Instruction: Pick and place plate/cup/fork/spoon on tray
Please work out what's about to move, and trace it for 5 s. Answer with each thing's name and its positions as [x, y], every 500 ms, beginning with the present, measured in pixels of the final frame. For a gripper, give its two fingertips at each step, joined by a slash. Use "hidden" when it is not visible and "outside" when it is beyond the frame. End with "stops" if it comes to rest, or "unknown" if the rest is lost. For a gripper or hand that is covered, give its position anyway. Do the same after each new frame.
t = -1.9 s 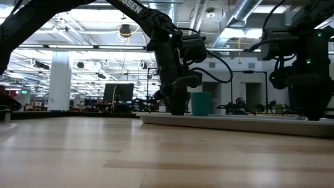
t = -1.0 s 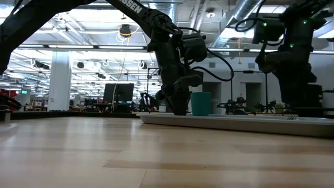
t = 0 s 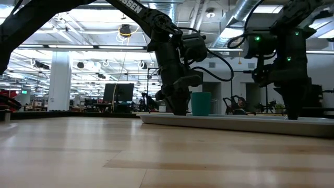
metal fork: [292, 120] [282, 120] [273, 119] [274, 119] [278, 119] [283, 120] [285, 120] [285, 120] [278, 120] stops
metal spoon: [296, 121] [296, 121] [295, 121] [295, 121] [295, 121] [295, 121] [295, 121] [280, 120] [282, 120] [285, 120] [287, 120]
robot's left gripper: [183, 122]/[183, 122] [184, 122]/[184, 122] [183, 122]/[183, 122] [175, 123]/[175, 123] [176, 123]/[176, 123] [178, 123]/[178, 123] [181, 122]/[181, 122] [181, 122]/[181, 122] [182, 122]/[182, 122] stops
robot's right gripper: [292, 119]/[294, 120] [271, 117]/[274, 118] [234, 104]/[237, 106] [236, 123]/[239, 124] [258, 120]/[257, 120] [299, 111]/[299, 112] [311, 126]/[311, 125] [284, 125]/[286, 125] [272, 108]/[276, 109] [270, 113]/[273, 113] [261, 108]/[265, 109]

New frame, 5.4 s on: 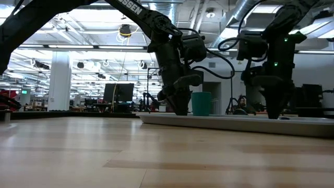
robot's left gripper: [185, 121]/[185, 121] [186, 121]/[186, 121] [189, 120]/[189, 120] [189, 120]/[189, 120] [189, 120]/[189, 120] [189, 120]/[189, 120] [189, 120]/[189, 120] [189, 120]/[189, 120] [202, 105]/[202, 105] [213, 71]/[217, 62] [221, 47]/[230, 29]
robot's right gripper: [270, 119]/[273, 119] [273, 118]/[276, 117] [289, 113]/[293, 112] [278, 113]/[282, 112] [284, 114]/[288, 112] [282, 121]/[286, 119] [280, 121]/[283, 119] [293, 96]/[297, 97] outside outside outside

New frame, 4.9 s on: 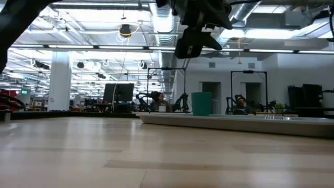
pale green plate: hidden hidden [313, 65] [304, 47] [296, 29] [287, 10] [263, 17] [219, 29] hidden hidden [237, 1]
robot's left gripper: [220, 48]/[228, 30] [226, 45]/[240, 26] outside [209, 1]/outside [209, 5]/outside outside [210, 6]/[212, 4] [193, 10]/[194, 8] outside outside outside
robot's right gripper: outside outside outside [322, 62]/[322, 63] [287, 32]/[287, 33] [268, 20]/[268, 21] [265, 23]/[265, 24] [268, 9]/[267, 24] outside/[263, 1] outside [261, 5]/[261, 5]

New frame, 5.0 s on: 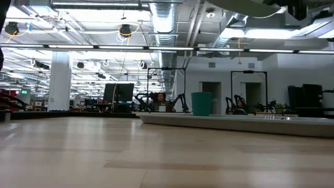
pale green plate: [237, 1] [230, 8] [216, 36] [213, 55] [177, 25] [176, 40] [197, 86] [199, 100] [197, 105] [196, 109] [197, 110]
robot's left gripper: outside outside [175, 33]/[175, 33] [181, 53]/[181, 53] [143, 11]/[143, 11] [142, 53]/[142, 53] [163, 95]/[163, 95] [162, 106]/[162, 106] [159, 111]/[159, 111] [159, 115]/[159, 115] [159, 115]/[164, 111]
robot's right gripper: [261, 5]/[261, 5] [261, 7]/[261, 7] outside/[271, 13] outside/[277, 10] [278, 2]/[279, 15] [277, 3]/[278, 15] [277, 4]/[278, 15] stops

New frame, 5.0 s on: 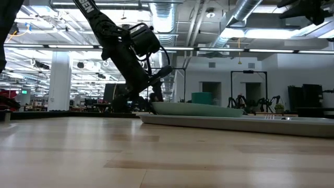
robot's left gripper: [159, 115]/[164, 111] [161, 113]/[173, 103] [149, 111]/[164, 102] [165, 34]/[171, 19] outside [97, 8]/outside [94, 50]/[92, 35] [87, 33]/[85, 19] [92, 49]/[88, 35] [92, 51]/[89, 38] [92, 51]/[89, 38]
robot's right gripper: [278, 6]/[279, 17] [278, 5]/[279, 17] [278, 5]/[279, 17] [276, 8]/[278, 18] outside [274, 4]/[272, 15] [262, 44]/[261, 53] [260, 35]/[260, 44] [257, 51]/[258, 58] [256, 54]/[257, 61] [256, 55]/[257, 61]

